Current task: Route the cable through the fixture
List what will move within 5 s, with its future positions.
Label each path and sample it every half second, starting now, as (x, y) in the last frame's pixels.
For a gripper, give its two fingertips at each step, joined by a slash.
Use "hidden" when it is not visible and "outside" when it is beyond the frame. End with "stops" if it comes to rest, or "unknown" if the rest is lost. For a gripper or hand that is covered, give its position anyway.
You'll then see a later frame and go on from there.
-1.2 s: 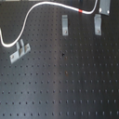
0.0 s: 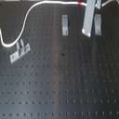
white cable: (51, 2) (52, 2) (53, 2) (54, 2) (54, 2) (55, 2) (57, 2) (56, 2) (54, 2) (53, 2) (53, 2)
robot gripper: (98, 9)/(100, 7) (97, 13)/(99, 11) (96, 16)/(97, 14) (93, 19)/(94, 17) (91, 22)/(92, 20) (92, 25)/(93, 23) (93, 30)/(95, 28) (92, 28)/(93, 26) (91, 20)/(93, 18) (92, 15)/(93, 13) (92, 16)/(93, 14)

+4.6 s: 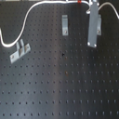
white cable: (53, 2) (53, 2) (53, 2) (53, 2) (53, 2) (54, 2) (55, 2) stops
robot gripper: (92, 15)/(93, 13) (92, 16)/(93, 14) (92, 16)/(94, 15) (93, 17)/(94, 15) (93, 17)/(95, 15) (91, 21)/(93, 19) (91, 25)/(93, 23) (92, 26)/(94, 24) (91, 27)/(93, 25) (90, 27)/(91, 26) (87, 27)/(89, 26)

